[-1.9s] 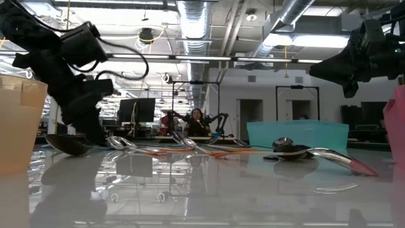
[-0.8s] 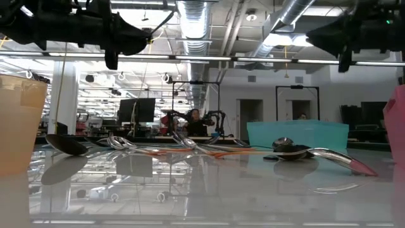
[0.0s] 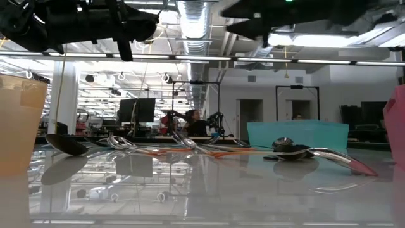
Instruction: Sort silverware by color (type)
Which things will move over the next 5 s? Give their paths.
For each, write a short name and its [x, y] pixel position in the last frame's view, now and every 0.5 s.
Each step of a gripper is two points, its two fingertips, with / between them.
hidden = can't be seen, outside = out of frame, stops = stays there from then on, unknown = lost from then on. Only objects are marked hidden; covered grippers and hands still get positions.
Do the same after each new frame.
blue-handled metal spoon: [156, 18] [155, 15] [155, 14] [156, 15] [158, 20] [160, 24] [182, 43] [253, 70] [277, 97] [296, 112] hidden
robot's left gripper: [159, 19]/[159, 19] [159, 15]/[159, 15] [159, 12]/[159, 12] [159, 14]/[159, 14] [162, 17]/[162, 17] [164, 15]/[164, 15] [166, 45]/[167, 40] [166, 58]/[167, 52] stops
robot's right gripper: [218, 14]/[224, 28] outside/[167, 15] outside/[162, 3] outside/[161, 2] outside/[161, 3] [158, 8]/[159, 9] [178, 43]/[178, 44] [255, 73]/[255, 73] [286, 100]/[286, 100] [304, 119]/[304, 118] [313, 133]/[313, 133]

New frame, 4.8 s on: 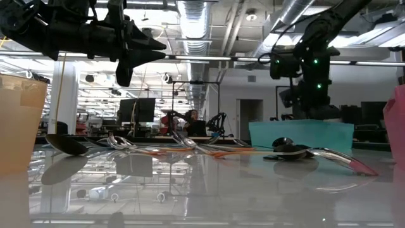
pink-handled metal spoon: [144, 147] [144, 147] [144, 147] [144, 147] [144, 147] [144, 147] [144, 147] [148, 136] [153, 123] [159, 96] [166, 14]
robot's left gripper: [166, 55]/[166, 49] [166, 56]/[166, 50] [165, 58]/[166, 52] [163, 76]/[164, 71] [137, 98]/[135, 92] [138, 102]/[136, 100] [158, 116]/[154, 117] [148, 154]/[143, 157] [149, 154]/[149, 154] [168, 97]/[168, 97] [176, 9]/[176, 9]
robot's right gripper: [312, 132]/[312, 131] [308, 134]/[307, 133] [300, 126]/[300, 122] [278, 77]/[280, 77] [279, 51]/[280, 55] [276, 60]/[276, 63] [264, 73]/[265, 76] [264, 68]/[265, 72] [257, 62]/[258, 66] [246, 21]/[246, 28] outside

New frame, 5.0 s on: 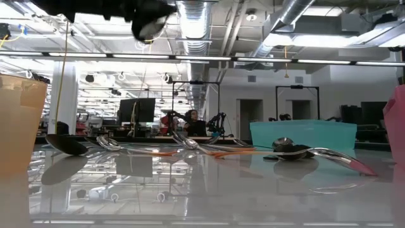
pink-handled metal spoon: [166, 14] [177, 6] [187, 1] [193, 2] [194, 2] [196, 3] [199, 4] [202, 5] [212, 17] [227, 34] [285, 40]
robot's left gripper: [176, 9]/[176, 9] outside outside outside outside outside outside outside [208, 5]/[208, 2] [208, 27]/[209, 17] [207, 34]/[209, 24]
robot's right gripper: outside outside outside outside outside outside outside outside outside [218, 27]/[219, 27] [260, 39]/[260, 40]

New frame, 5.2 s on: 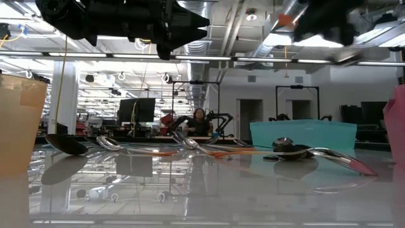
pink-handled metal spoon: [319, 41] [402, 39] hidden hidden hidden hidden hidden hidden hidden hidden hidden
robot's left gripper: [207, 33]/[209, 24] [207, 36]/[209, 27] [206, 42]/[208, 33] [206, 43]/[208, 34] [206, 39]/[207, 28] outside outside [142, 29]/[141, 18] [125, 71]/[126, 66] [125, 94]/[127, 92] [138, 90]/[141, 88]
robot's right gripper: [294, 36]/[294, 37] outside outside outside outside outside outside outside outside [285, 6]/[282, 14] outside/[284, 3]

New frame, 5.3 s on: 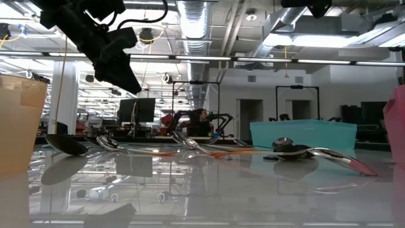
black plastic utensil: [115, 144] [115, 144] [115, 144] [115, 144] [115, 144] [115, 144] [115, 144] [131, 122] [138, 85] [136, 64] [128, 42]
robot's left gripper: [137, 93]/[140, 90] [149, 75]/[148, 72] [130, 105]/[132, 105] [139, 127]/[142, 129] [129, 133]/[133, 134] [116, 146]/[119, 149] [116, 151]/[116, 151] [136, 126]/[136, 126] [142, 84]/[142, 84] [137, 65]/[137, 65] [132, 46]/[132, 46]

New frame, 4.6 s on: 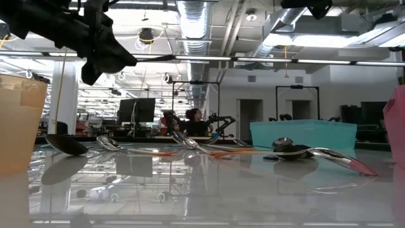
black plastic utensil: [135, 61] [127, 38] [118, 14] hidden hidden hidden hidden hidden hidden hidden hidden
robot's left gripper: [136, 62]/[136, 62] [131, 41]/[131, 41] [126, 1]/[126, 1] [60, 4]/[60, 4] outside outside outside outside [94, 9]/outside outside outside
robot's right gripper: outside/[282, 5] outside/[282, 5] outside/[282, 5] outside/[282, 5] outside/[282, 5] outside/[283, 8] outside/[283, 8] [283, 5]/[281, 13] outside/[266, 5] outside outside

